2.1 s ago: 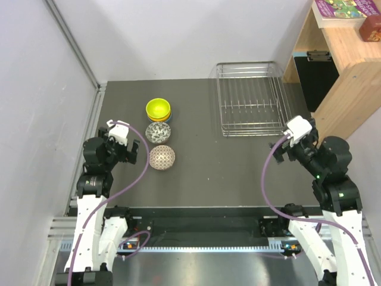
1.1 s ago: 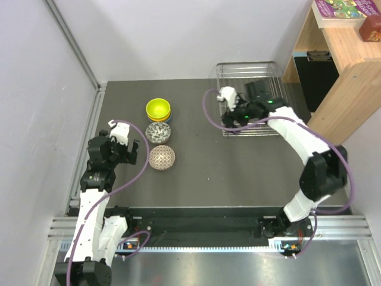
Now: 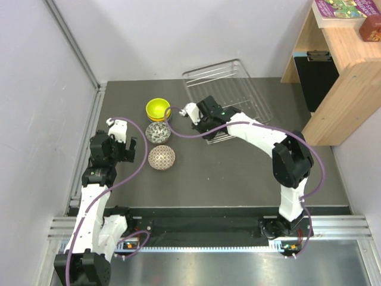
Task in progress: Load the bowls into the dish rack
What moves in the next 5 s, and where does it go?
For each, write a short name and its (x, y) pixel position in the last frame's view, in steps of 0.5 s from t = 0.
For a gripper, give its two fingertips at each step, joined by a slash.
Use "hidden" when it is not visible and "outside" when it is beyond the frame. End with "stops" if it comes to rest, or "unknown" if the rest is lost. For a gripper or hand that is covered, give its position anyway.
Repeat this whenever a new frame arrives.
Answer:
wire dish rack: (227, 101) (210, 106) (210, 109) (210, 109) (210, 109) (210, 115) (214, 124) (210, 129) (210, 129) (218, 124) (224, 121)
robot's left gripper: (110, 144)/(131, 148) (110, 144)/(131, 148) (110, 144)/(131, 148) (110, 144)/(131, 148) (110, 144)/(131, 148) (110, 144)/(132, 149) (115, 140)/(136, 147) (122, 134)/(141, 143) (139, 106)/(157, 115) (149, 104)/(165, 113) (154, 102)/(170, 112)
robot's right gripper: (204, 137)/(205, 136) (199, 146)/(199, 146) (193, 151)/(202, 137) (236, 112)/(248, 102) (254, 113)/(258, 111) (253, 127)/(253, 127) (255, 144)/(255, 144) (245, 141)/(253, 137) (236, 104)/(243, 101) (251, 98)/(259, 97) (246, 112)/(253, 111)

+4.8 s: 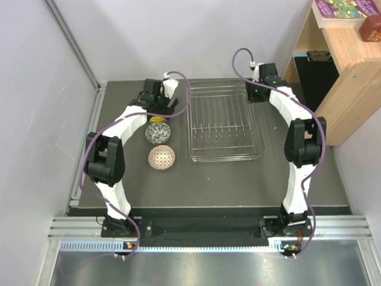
wire dish rack: (224, 121) (224, 122) (216, 124) stops
pink bowl with black floral interior: (158, 132) (158, 132) (158, 132) (158, 132) (158, 132) (159, 133) (159, 134) (157, 137) (153, 137) (147, 134) (151, 132)
robot's left gripper: (154, 102)/(170, 112) (150, 99)/(168, 109) (149, 108)/(166, 118) (146, 111)/(163, 121) (134, 127)/(151, 134) (143, 135)/(155, 141) (146, 137)/(153, 139) (147, 136)/(150, 137) (142, 136)/(144, 136) (135, 131)/(135, 131) (142, 126)/(142, 126)
robot's right gripper: (247, 102)/(255, 100) (248, 119)/(253, 119) (240, 124)/(245, 123) (240, 114)/(248, 112) (247, 103)/(256, 100) (249, 101)/(258, 98) (249, 106)/(258, 103) (249, 113)/(257, 109) (246, 115)/(254, 111) (232, 119)/(238, 112) (202, 141)/(204, 132)

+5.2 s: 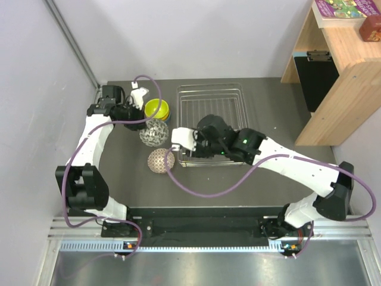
pink bowl with black floral interior: (154, 132) (168, 139) (173, 142) (174, 144) (174, 144) (174, 144) (174, 144) (174, 144) (171, 143) (171, 143) (172, 140)
robot's left gripper: (147, 127)/(147, 127) (165, 134)/(165, 134) (169, 136)/(169, 136) (169, 136)/(169, 136) (168, 138)/(168, 138) (168, 138)/(168, 138) (168, 138)/(168, 138) (169, 140)/(169, 140) (166, 137)/(167, 138) (165, 128)/(176, 143) (149, 109)/(167, 121)
robot's right gripper: (196, 149)/(198, 140) (178, 163)/(177, 155) (176, 168)/(174, 162) (176, 163)/(176, 163) (178, 164)/(178, 164) (173, 160)/(173, 160) (181, 174)/(174, 150) (178, 167)/(173, 150) (176, 157)/(176, 156) (178, 157)/(178, 156) (176, 155)/(175, 154)

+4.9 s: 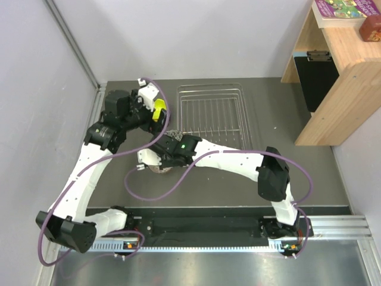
pink bowl with black floral interior: (172, 141) (176, 130) (193, 116) (188, 115) (187, 119) (189, 123) (189, 127) (189, 129) (190, 130) (194, 133) (196, 134)
robot's left gripper: (151, 110)/(169, 123) (126, 104)/(150, 112) (137, 124)/(156, 136) (142, 142)/(159, 155) (142, 143)/(159, 157) stops
robot's right gripper: (176, 155)/(176, 155) (181, 145)/(181, 144) (192, 132)/(192, 131) (185, 126)/(185, 126) (184, 122)/(184, 122) (186, 125)/(186, 125) (186, 127)/(186, 127) (186, 129)/(186, 129) (187, 129)/(188, 129) (188, 128)/(191, 132) (188, 128)/(195, 132)

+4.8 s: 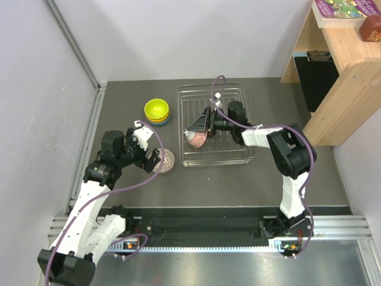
brown lattice-patterned bowl: (161, 161) (161, 161) (161, 161) (162, 161) (163, 162) (163, 164) (160, 162) (162, 157) (164, 157) (167, 160) (170, 167)
robot's left gripper: (144, 145)/(160, 159) (143, 145)/(159, 159) (143, 143)/(158, 155) (148, 148)/(158, 157) (156, 156)/(158, 158) (160, 156)/(160, 156) (157, 152)/(157, 152) (162, 148)/(162, 148) (163, 150)/(163, 150) (162, 147)/(166, 156) (160, 133)/(169, 148)
robot's right gripper: (188, 128)/(193, 133) (189, 124)/(201, 127) (195, 120)/(210, 120) (203, 107)/(220, 104) (209, 94)/(228, 87) (205, 112)/(218, 93) (191, 165)/(186, 140) (181, 182)/(172, 161) (171, 171)/(168, 164) (171, 174)/(170, 174) (174, 180)/(173, 180)

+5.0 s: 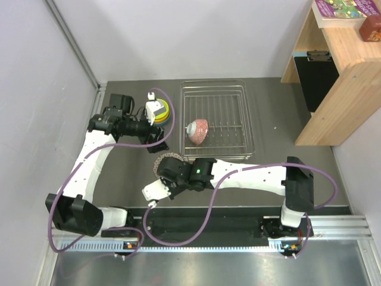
brown lattice-patterned bowl: (170, 167) (171, 179) (184, 153) (208, 119) (218, 115) (222, 120) (224, 123) (226, 123) (231, 126) (234, 127) (237, 126)
robot's left gripper: (160, 133)/(169, 148) (139, 120)/(157, 132) (112, 119)/(134, 121) (118, 127)/(138, 130) (119, 127)/(139, 130) (120, 127)/(140, 131) (121, 127)/(140, 131) stops
robot's right gripper: (174, 180)/(173, 180) (176, 194)/(176, 193) (183, 165)/(182, 164) (205, 122)/(205, 122) (217, 115)/(217, 115) (221, 117)/(221, 117) (219, 120)/(219, 120) (222, 118)/(222, 118) (224, 117)/(227, 120) (224, 116)/(232, 122) (226, 112)/(239, 117)

